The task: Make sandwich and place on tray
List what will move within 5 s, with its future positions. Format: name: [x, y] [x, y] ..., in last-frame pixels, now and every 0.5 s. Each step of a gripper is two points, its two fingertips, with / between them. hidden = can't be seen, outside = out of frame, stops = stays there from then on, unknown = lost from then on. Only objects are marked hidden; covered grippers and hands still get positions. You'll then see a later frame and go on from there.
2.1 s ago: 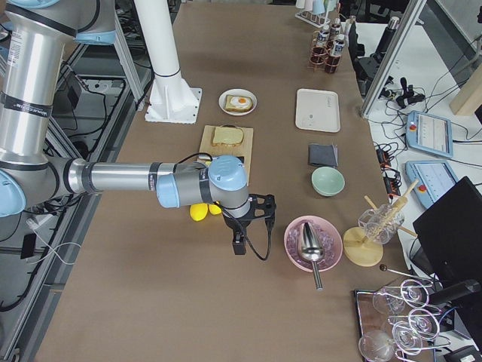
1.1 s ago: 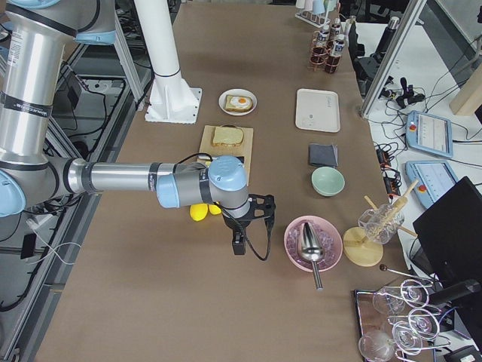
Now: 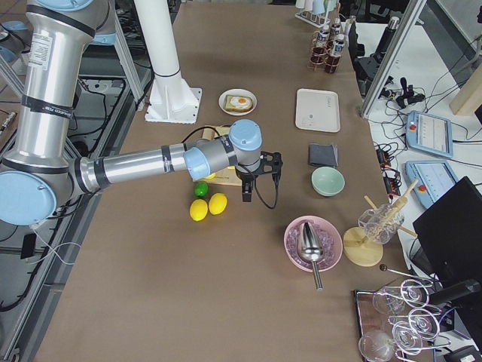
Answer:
robot's right gripper: [249, 177]/[248, 200] [250, 157]/[249, 178] [251, 146]/[250, 165] [249, 139]/[248, 157] [247, 132]/[246, 149] [245, 132]/[244, 148] [241, 133]/[239, 148] [234, 130]/[232, 145] [230, 130]/[228, 145] [226, 132]/[224, 145] [226, 133]/[224, 147]

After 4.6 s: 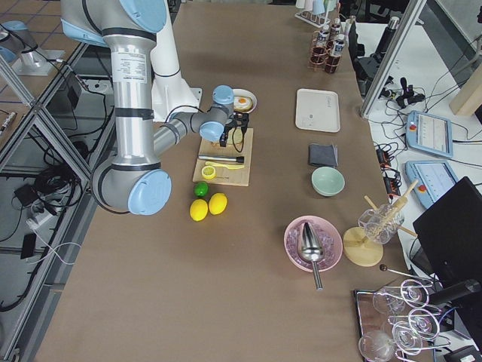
plain bread slice: [227, 137] [227, 137] [227, 137] [227, 136] [227, 135] [231, 126] [235, 115] [236, 109] [237, 104] [238, 99] [238, 98]
robot's right gripper: [226, 132]/[224, 145] [226, 134]/[224, 147] [225, 136]/[224, 147] [225, 138]/[224, 146] [224, 139]/[224, 140] [227, 131]/[226, 132] [231, 117]/[231, 118] [231, 103]/[230, 104] [229, 97]/[229, 98] [233, 97]/[232, 98] [234, 99]/[234, 100]

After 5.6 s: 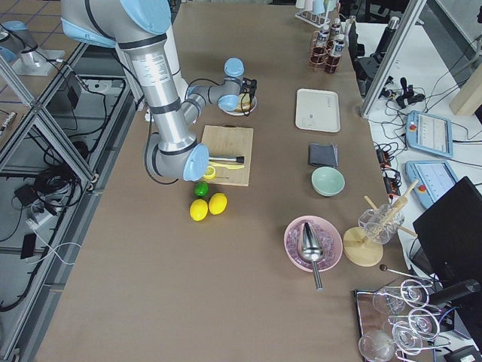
robot's left gripper: outside outside outside outside outside/[258, 4] [258, 25]/[256, 29] [250, 45]/[248, 49] [245, 64]/[244, 69] [243, 76]/[242, 82] [241, 83]/[240, 87] [239, 86]/[238, 89]
robot's right gripper: [236, 94]/[234, 105] [243, 89]/[240, 105] [255, 94]/[251, 111] [256, 108]/[253, 125] [255, 130]/[254, 148] [253, 154]/[253, 174] [250, 172]/[251, 193] [248, 179]/[248, 200] stops

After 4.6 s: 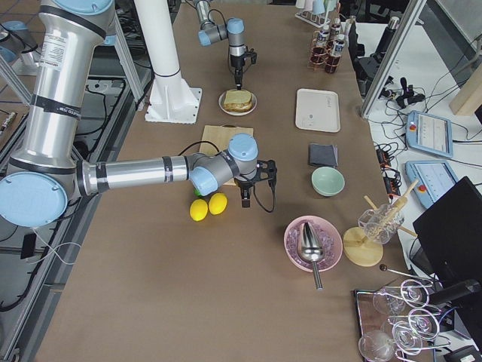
plain bread slice: [238, 97] [238, 97] [237, 97] [236, 97] [241, 95] [249, 94] [266, 90] [284, 86] [296, 88] [307, 92] [317, 97]
round white plate: [238, 102] [238, 102] [237, 102] [236, 101] [241, 100] [249, 98] [266, 94] [284, 90] [296, 92] [307, 96] [317, 101]
bread slice with fried egg: [239, 103] [239, 103] [238, 103] [237, 103] [242, 101] [249, 99] [267, 95] [285, 91] [297, 93] [308, 98] [318, 102]
robot's left gripper: [241, 83]/[239, 87] [238, 86]/[238, 89] [238, 87]/[237, 90] [238, 88]/[237, 90] [238, 88]/[238, 88] [247, 84]/[247, 84] [262, 79]/[262, 79] [287, 74]/[287, 74] [304, 75]/[305, 75] [313, 83]/[313, 83] [313, 90]/[313, 90]
robot's right gripper: [246, 181]/[246, 203] [246, 181]/[246, 202] [246, 180]/[246, 202] [245, 177]/[246, 199] [245, 175]/[245, 198] [245, 176]/[245, 198] [246, 175]/[246, 198] [247, 173]/[248, 195] [248, 169]/[249, 191] stops

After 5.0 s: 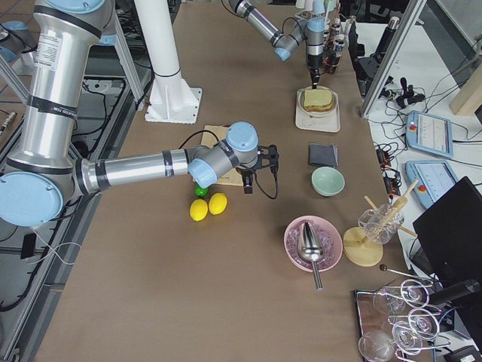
robot's left gripper: [313, 90]/[313, 90] [312, 92]/[312, 93] [313, 89]/[315, 93] [313, 69]/[316, 76] [299, 35]/[299, 44] [282, 8]/[279, 16] outside outside outside stops
robot's right gripper: [248, 165]/[249, 188] [247, 166]/[249, 188] [247, 165]/[248, 188] [246, 167]/[248, 189] [248, 172]/[249, 194] [251, 191]/[252, 214] [243, 214]/[243, 239] [243, 220]/[242, 245] [245, 213]/[244, 238] stops

